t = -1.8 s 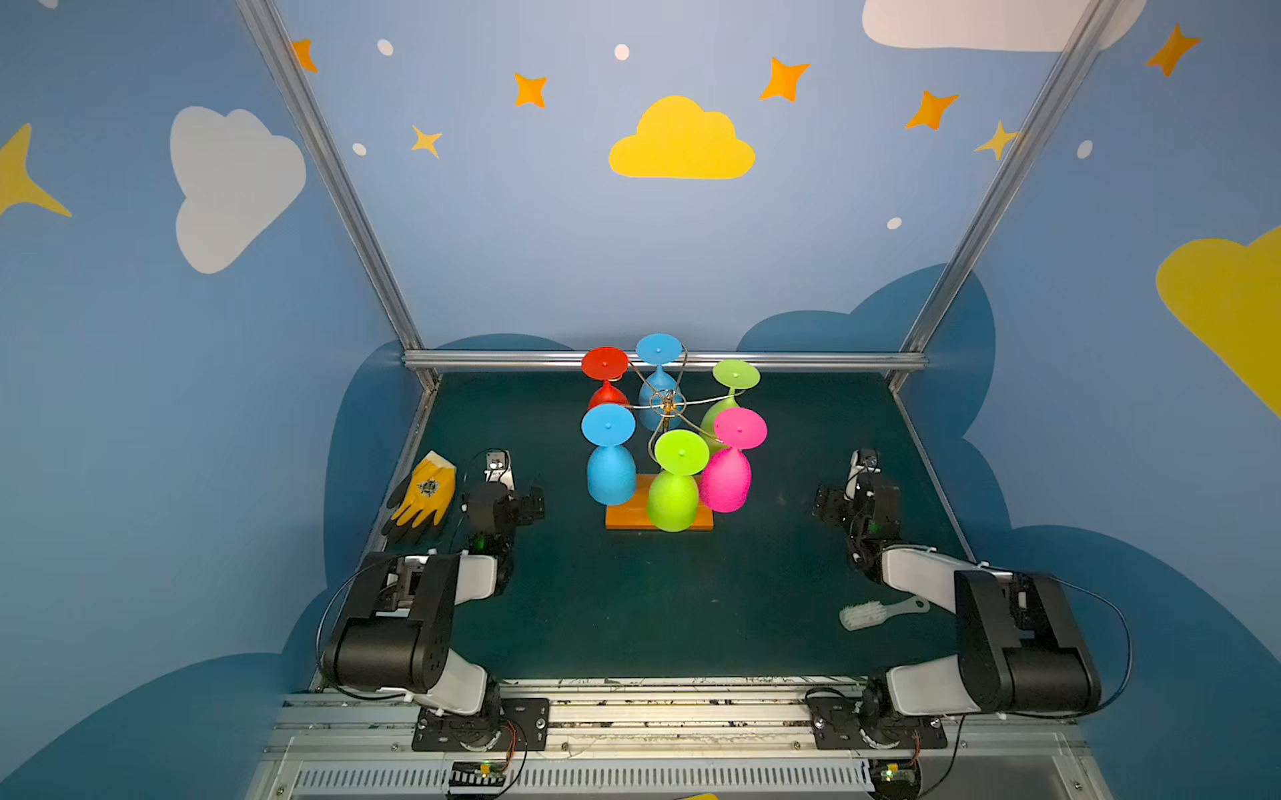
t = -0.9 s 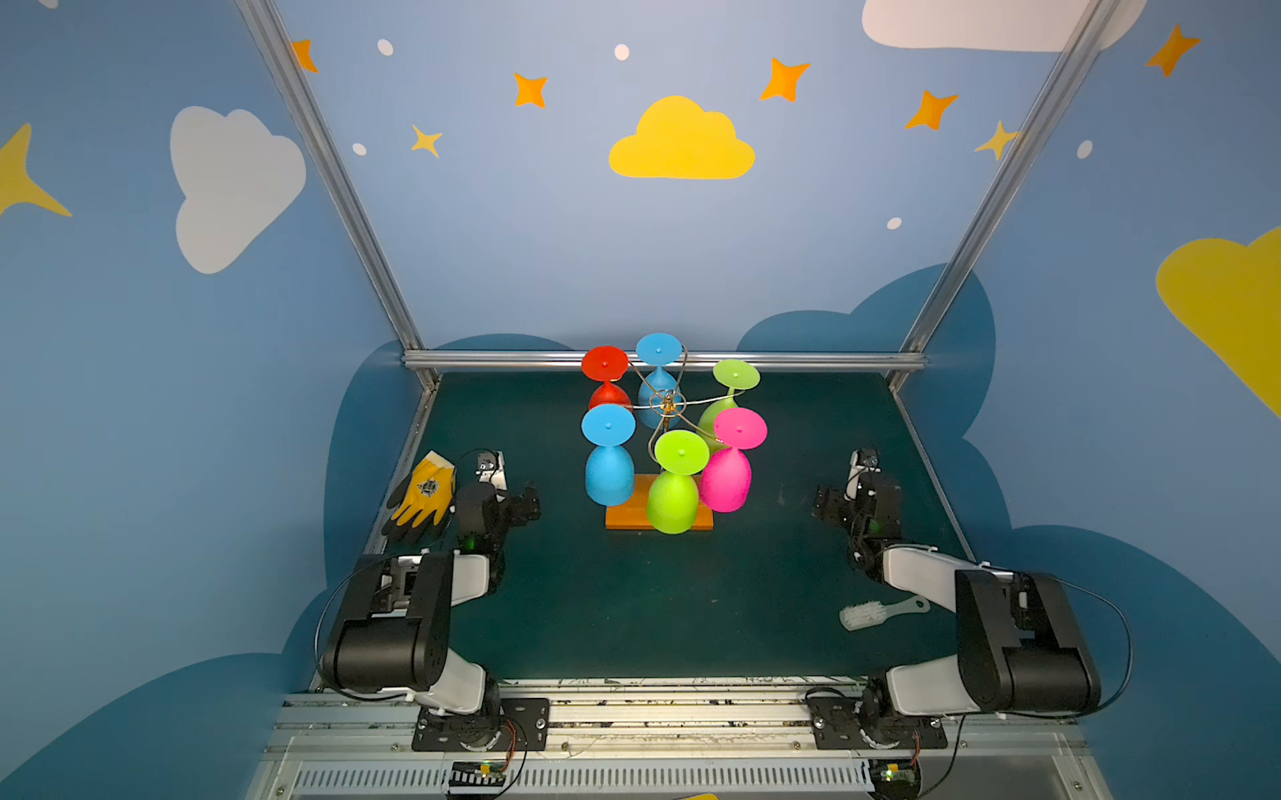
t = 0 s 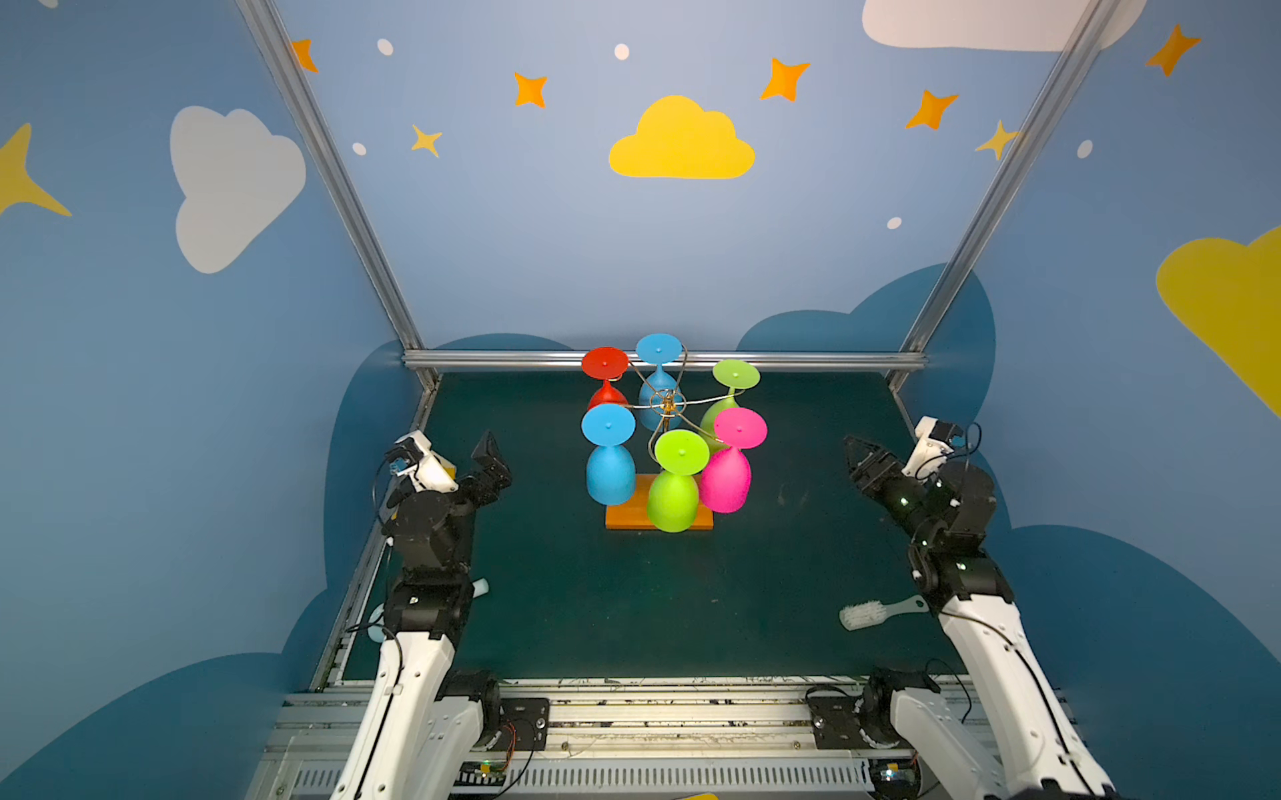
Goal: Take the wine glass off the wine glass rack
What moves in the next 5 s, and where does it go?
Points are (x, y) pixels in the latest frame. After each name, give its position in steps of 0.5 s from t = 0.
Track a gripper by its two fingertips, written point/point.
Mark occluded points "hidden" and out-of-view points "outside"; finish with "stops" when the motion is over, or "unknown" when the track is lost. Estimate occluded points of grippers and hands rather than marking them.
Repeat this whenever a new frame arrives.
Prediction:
pink wine glass: (731, 464) (731, 464) (731, 464) (729, 459) (731, 450) (733, 444) (731, 447) (725, 451) (716, 445) (710, 436) (719, 426)
right gripper: (847, 438)/(847, 462) (800, 418)/(803, 432) (765, 419)/(771, 434) (752, 423)/(757, 433) (749, 418)/(753, 424) (750, 413)/(754, 418) (751, 416)/(755, 422) (744, 422)/(748, 428) (733, 415)/(737, 421) (727, 404)/(731, 410) (738, 395)/(742, 401)

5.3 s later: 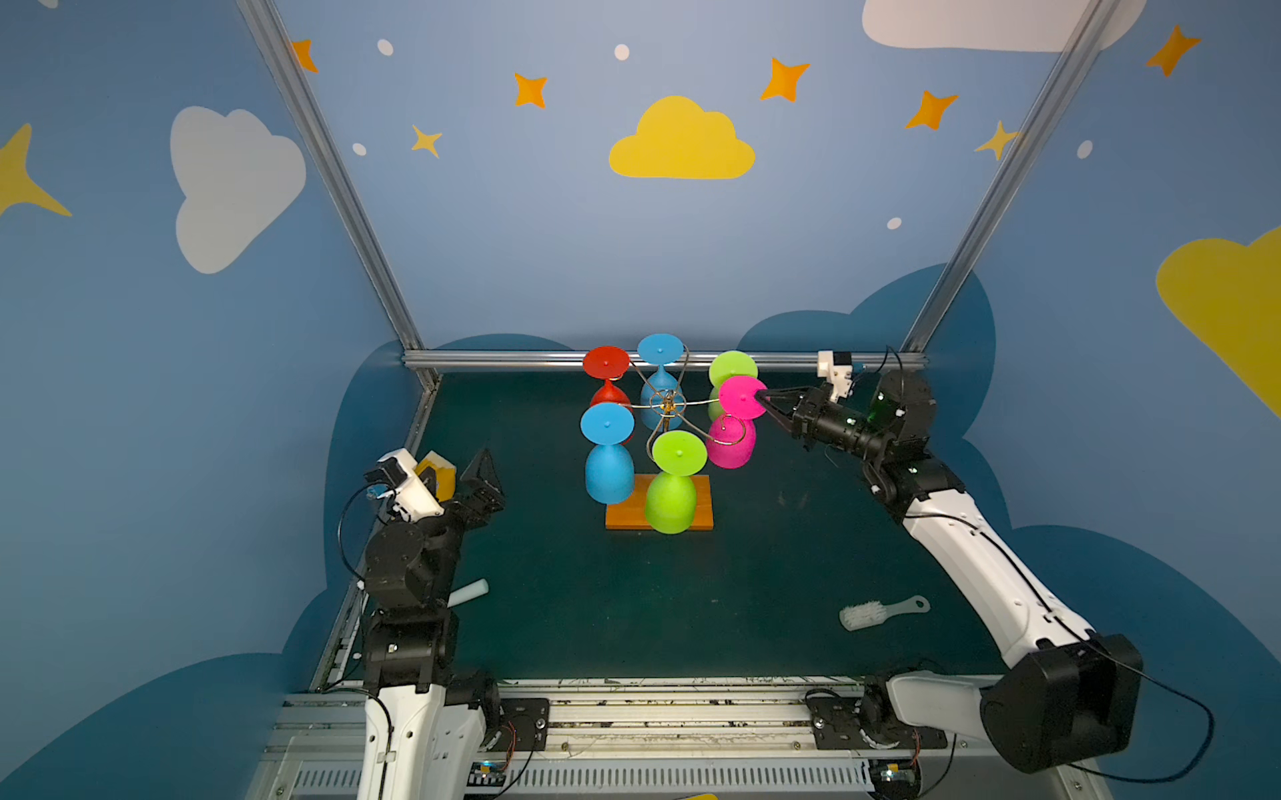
pink wine glass: (735, 424) (788, 413) (799, 375) (737, 357) (684, 369) (657, 380) (628, 363) stops
left gripper: (486, 446)/(492, 456) (494, 430)/(510, 437) (546, 399)/(573, 406) (627, 386)/(641, 403) (655, 385)/(663, 399) (653, 383)/(659, 389) (618, 356)/(622, 361) (618, 352)/(622, 358) (618, 348)/(622, 354) stops
right gripper: (755, 394)/(759, 400) (806, 393)/(810, 398) (810, 370)/(814, 376) (745, 361)/(749, 367) (694, 376)/(698, 382) (682, 384)/(682, 394) (731, 358)/(699, 409) (689, 347)/(661, 409) (662, 326)/(644, 396) (650, 330)/(631, 396) (650, 340)/(631, 392)

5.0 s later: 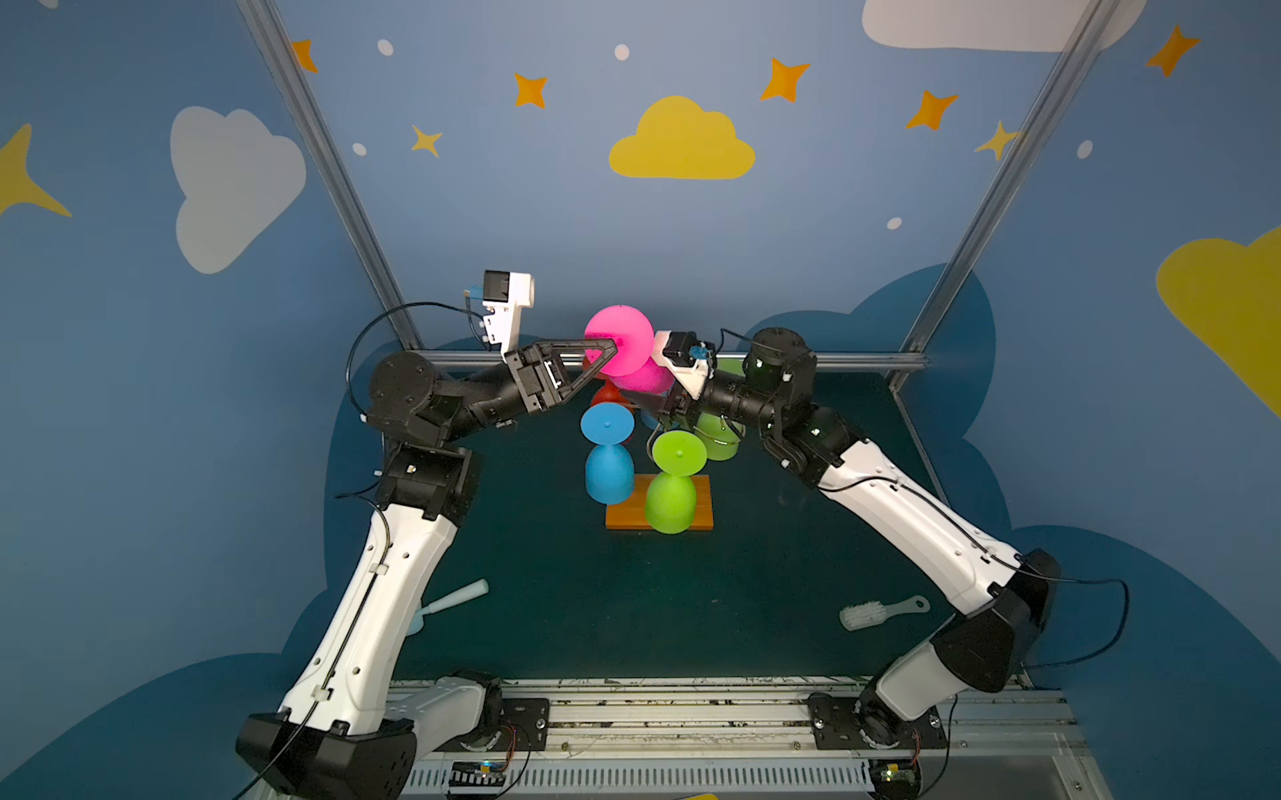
pink wine glass: (631, 354) (685, 344) (693, 361) (675, 377) (654, 390) (653, 387) (650, 382) (647, 380) (648, 382) (647, 382) (656, 375)
left gripper: (611, 342)/(617, 350) (560, 345)/(591, 363) (574, 340)/(609, 376) (592, 343)/(616, 370) (605, 348)/(618, 359) (593, 353)/(604, 357) (574, 362)/(584, 362) (571, 365)/(581, 364) stops
right gripper: (650, 340)/(631, 392) (704, 332)/(674, 392) (715, 349)/(684, 410) (699, 365)/(673, 424) (681, 378)/(660, 436) (704, 382)/(678, 435) (739, 388)/(709, 434) (735, 376)/(712, 404) (703, 380)/(705, 388) (695, 376)/(699, 384) (704, 371)/(707, 377)

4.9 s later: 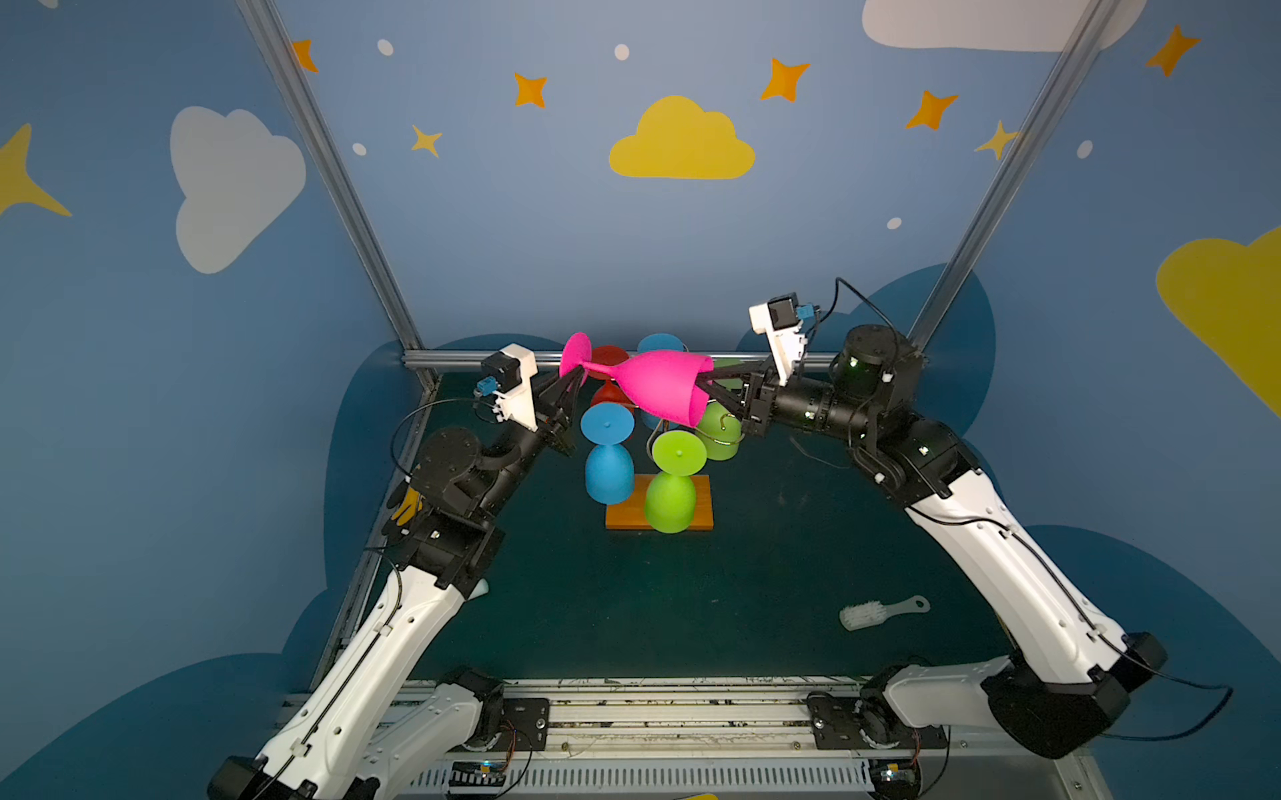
pink wine glass: (647, 382) (693, 348) (853, 332) (825, 356) (796, 382) (781, 406) (775, 414) (773, 414) (777, 410) stops
left gripper: (572, 368)/(582, 368) (578, 390)/(590, 384) (516, 384)/(522, 394) (504, 407)/(508, 417) (495, 417)/(499, 427) stops
right gripper: (696, 376)/(699, 382) (737, 352)/(741, 358) (893, 348)/(895, 356) (855, 352)/(856, 360) (818, 367)/(819, 375) (796, 385)/(800, 392) (787, 392)/(792, 398) (785, 392)/(789, 398) (787, 380)/(793, 400) (795, 366)/(795, 386) (809, 363)/(808, 375)

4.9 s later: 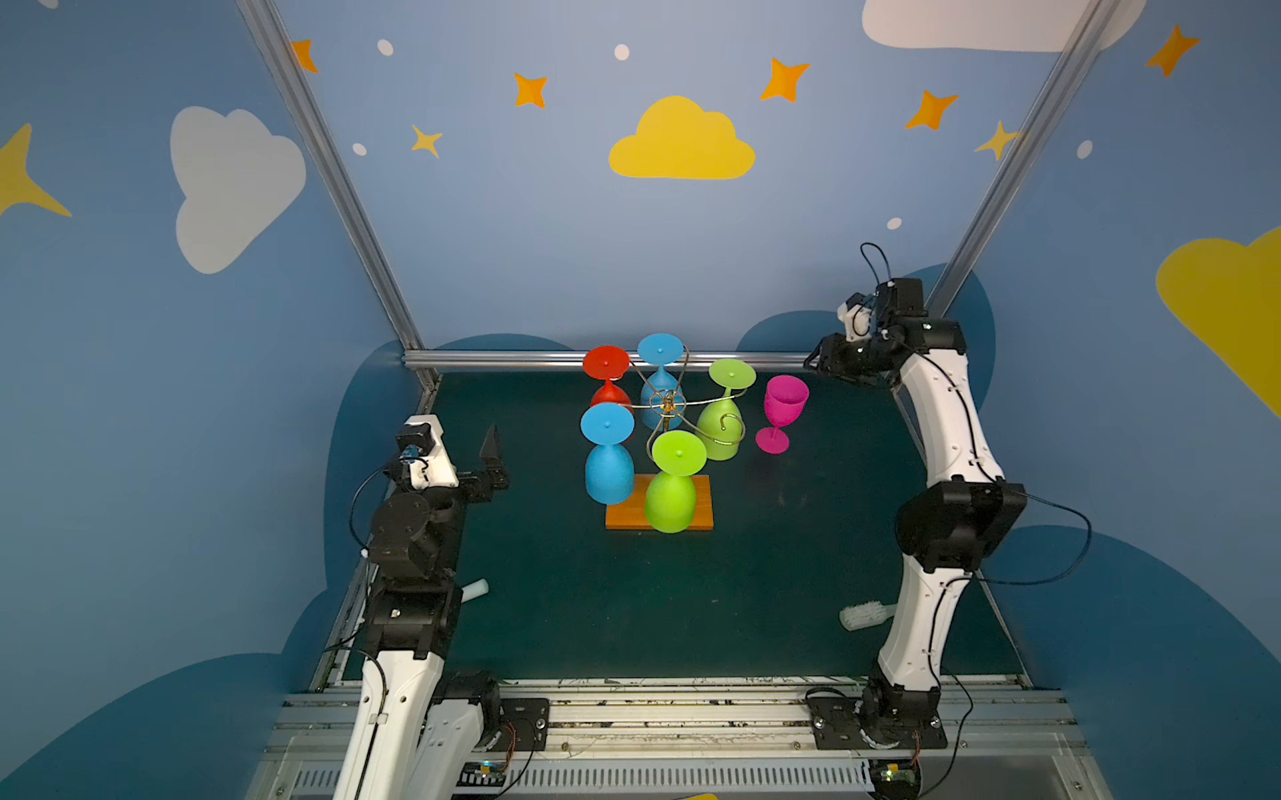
green wine glass: (675, 484) (675, 484) (675, 484) (675, 484) (673, 481) (673, 478) (676, 472) (678, 466) stops
right gripper: (809, 356)/(807, 368) (812, 391)/(814, 405) (771, 460)/(777, 472) (733, 470)/(739, 482) (713, 461)/(717, 471) (699, 455)/(703, 462) (697, 451)/(701, 458) (694, 447)/(698, 454) (691, 440)/(695, 446) stops

